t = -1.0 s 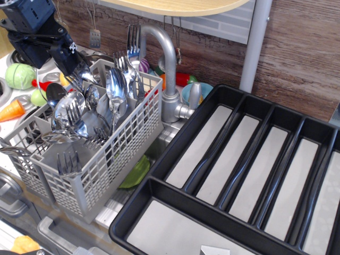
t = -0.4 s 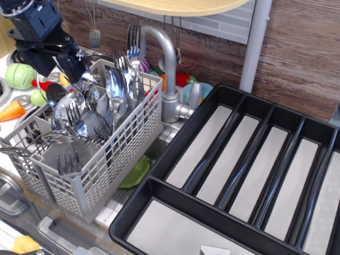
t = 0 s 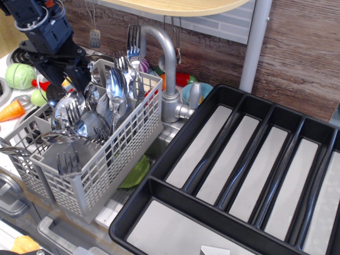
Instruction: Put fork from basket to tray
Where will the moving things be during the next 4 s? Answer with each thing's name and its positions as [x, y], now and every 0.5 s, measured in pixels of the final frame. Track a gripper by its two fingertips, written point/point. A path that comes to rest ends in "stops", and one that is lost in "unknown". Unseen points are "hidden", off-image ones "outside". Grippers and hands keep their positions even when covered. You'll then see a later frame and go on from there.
silver fork: [91, 115] [91, 116] [91, 88] [96, 27] [129, 41] [168, 74] [207, 106] [211, 124] [215, 142]
black robot gripper: [58, 86]/[83, 91] [74, 90]/[78, 89] [78, 82]/[82, 81] outside outside outside [220, 61]/[224, 61] [220, 81]/[224, 80] [219, 101]/[224, 100]

